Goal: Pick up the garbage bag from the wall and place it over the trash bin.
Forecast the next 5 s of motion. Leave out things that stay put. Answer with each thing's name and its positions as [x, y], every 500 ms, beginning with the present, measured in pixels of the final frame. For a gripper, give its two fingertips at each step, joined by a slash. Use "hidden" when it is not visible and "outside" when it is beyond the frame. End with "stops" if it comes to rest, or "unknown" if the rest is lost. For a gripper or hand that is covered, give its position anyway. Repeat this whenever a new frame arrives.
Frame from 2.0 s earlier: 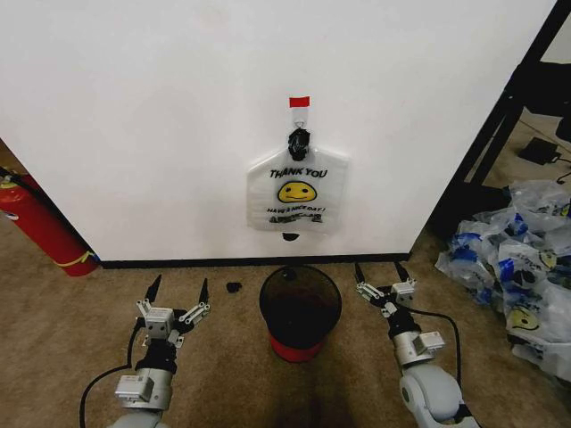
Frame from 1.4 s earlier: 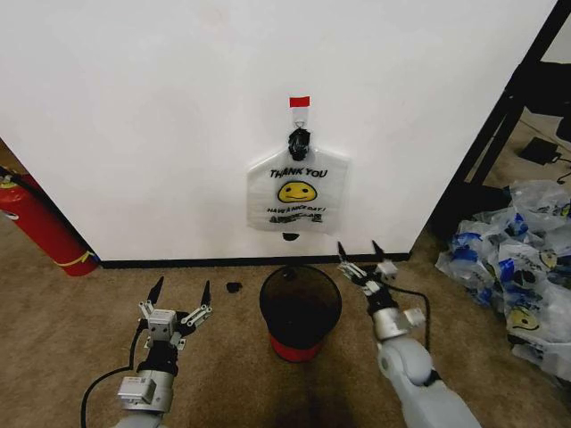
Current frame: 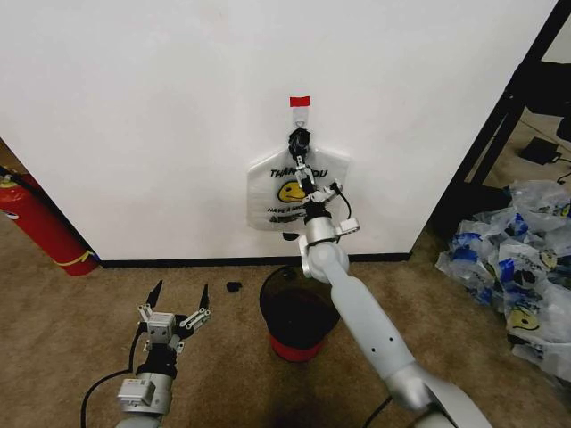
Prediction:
clear smiley plastic bag with blue handles: [297, 191] [297, 191] [297, 190] [298, 190] [299, 189] [301, 189] [305, 196] [309, 203] [312, 208] [314, 210] [317, 212]
robot's right gripper: [307, 164]/[299, 148] [300, 159]/[293, 147] [304, 153]/[300, 148] [308, 151]/[308, 151] [313, 183]/[313, 183] [324, 225]/[324, 225] [330, 249]/[330, 249] [335, 264]/[335, 264] [334, 274]/[334, 274] [338, 278]/[338, 278] [341, 281]/[341, 281]

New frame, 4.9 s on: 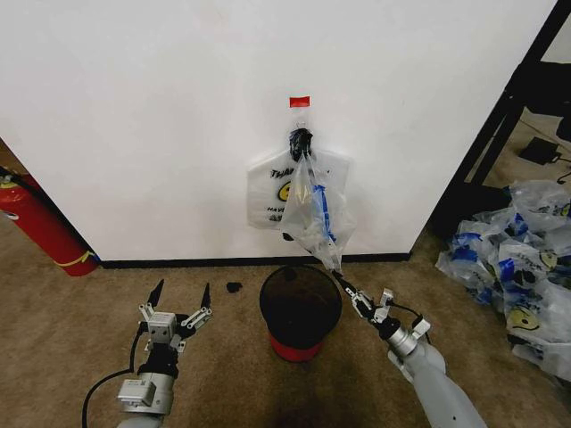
clear smiley plastic bag with blue handles: [316, 212] [321, 211] [320, 211] [319, 211] [316, 210] [314, 210] [313, 209] [312, 209] [312, 209] [310, 206] [308, 204]
robot's right gripper: [341, 280]/[341, 280] [342, 280]/[342, 280] [343, 279]/[343, 279] [343, 279]/[343, 279] [346, 264]/[345, 266] [354, 254]/[349, 268] [359, 216]/[338, 241] [339, 215]/[329, 240] [346, 209]/[333, 236] [335, 201]/[323, 225] [338, 205]/[335, 211]

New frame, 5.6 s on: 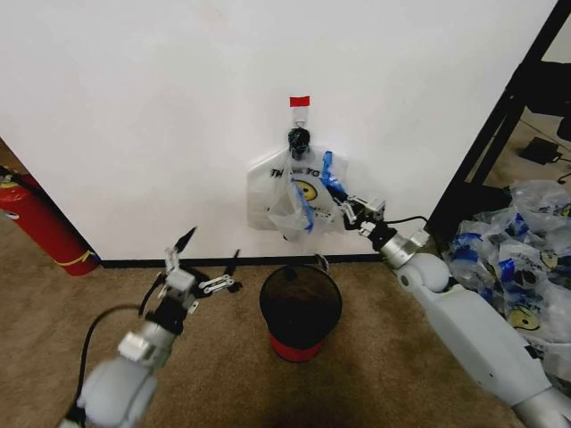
clear smiley plastic bag with blue handles: [306, 200] [301, 201] [304, 200] [309, 199] [312, 198] [313, 197] [315, 212] [309, 229] [309, 236] [307, 255] [308, 279]
robot's left gripper: [196, 230]/[236, 250] [232, 203]/[267, 219] [284, 204]/[317, 222] [294, 210]/[323, 227] [283, 209]/[299, 219] [283, 213]/[283, 214] [273, 212]/[273, 212] [261, 224]/[261, 224] [254, 228]/[254, 228] [253, 235]/[254, 235] [257, 271]/[257, 271]
robot's right gripper: [330, 187]/[330, 187] [319, 192]/[319, 192] [325, 194]/[325, 194] [335, 193]/[335, 193] [334, 190]/[333, 190] [340, 190]/[340, 190] [351, 229]/[351, 229] [358, 251]/[357, 251] [362, 234]/[362, 234] [357, 249]/[357, 249] [353, 274]/[353, 274]

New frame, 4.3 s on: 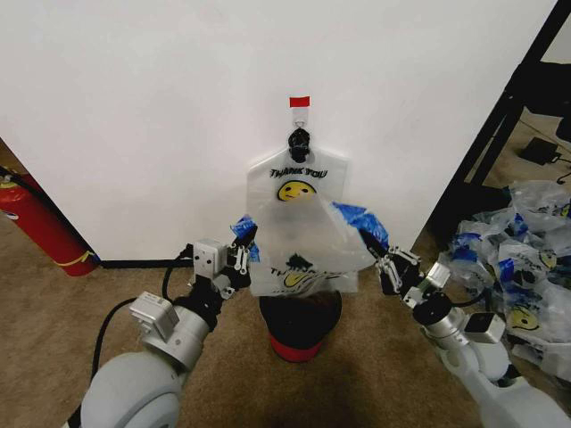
clear smiley plastic bag with blue handles: [307, 246] [308, 270] [309, 293] [309, 300] [313, 296] [311, 298] [303, 304] [295, 311] [296, 317] stops
robot's left gripper: [253, 229]/[253, 229] [254, 259]/[254, 259] [259, 282]/[260, 282] [273, 296]/[274, 296] [284, 290]/[284, 290] [275, 283]/[275, 283] [267, 299]/[267, 300] [248, 319]/[248, 319] [250, 323]/[250, 323] [244, 322]/[244, 323] [244, 325]/[244, 326]
robot's right gripper: [364, 235]/[364, 235] [348, 271]/[347, 272] [363, 289]/[363, 289] [353, 302]/[353, 302] [349, 293]/[349, 293] [359, 280]/[359, 280] [345, 315]/[344, 315] [345, 331]/[345, 331] [350, 337]/[350, 337] [356, 307]/[356, 307] [356, 297]/[356, 297]

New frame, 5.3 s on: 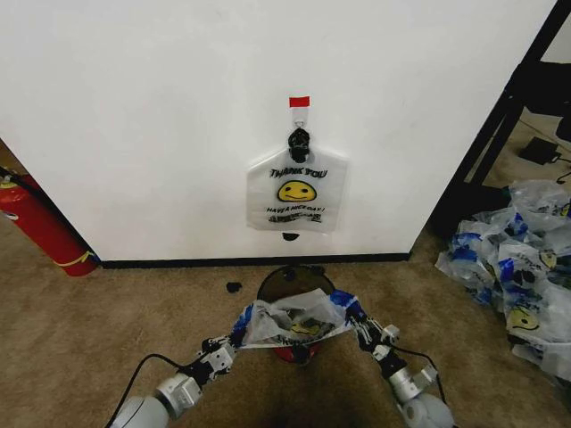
clear smiley plastic bag with blue handles: [294, 321] [301, 327] [302, 325] [299, 321] [303, 323] [307, 325] stops
robot's left gripper: [243, 329]/[243, 330] [231, 331]/[242, 350] [232, 309]/[254, 338] [224, 308]/[249, 330] [255, 316]/[276, 348] [268, 316]/[288, 352] [258, 315]/[277, 351] [266, 327]/[278, 370] [268, 270]/[293, 309] [268, 245]/[294, 262] [267, 259]/[290, 276]
robot's right gripper: [352, 304]/[349, 305] [386, 311]/[370, 322] [391, 296]/[369, 316] [366, 277]/[344, 292] [368, 277]/[349, 297] [367, 282]/[351, 307] [361, 282]/[345, 308] [364, 285]/[347, 312] [363, 283]/[349, 315] [462, 202]/[425, 228] [503, 196]/[453, 214]

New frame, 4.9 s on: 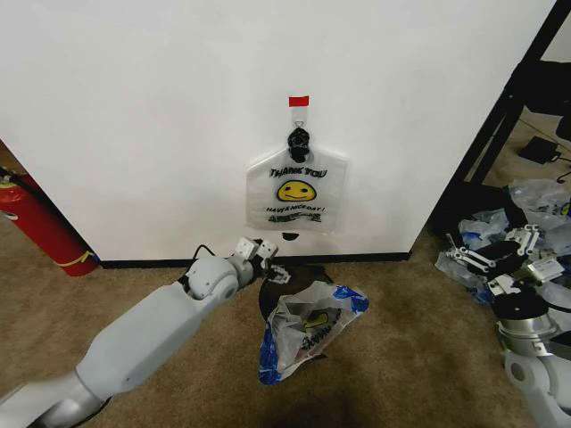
clear smiley plastic bag with blue handles: [306, 327] [306, 327] [319, 321] [323, 312] [313, 308] [314, 308] [322, 315] stops
black and red trash bin: [299, 313] [299, 313] [299, 309] [294, 304] [287, 318] [288, 324] [294, 321] stops
robot's left gripper: [268, 254]/[292, 270] [272, 260]/[291, 274] [275, 270]/[283, 275] [273, 273]/[274, 273] [249, 295]/[250, 295] [253, 301]/[254, 300] [260, 309]/[262, 309] [249, 300]/[263, 295] [261, 282]/[294, 296] [298, 277]/[331, 290] [292, 279]/[310, 289]
robot's right gripper: [502, 196]/[452, 215] [499, 203]/[449, 222] [496, 207]/[447, 226] [490, 208]/[442, 227] [460, 224]/[421, 248] [441, 233]/[407, 259] [442, 239]/[408, 266] [440, 237]/[407, 264] [419, 253]/[390, 279] [423, 250]/[392, 272] [417, 256]/[386, 278]

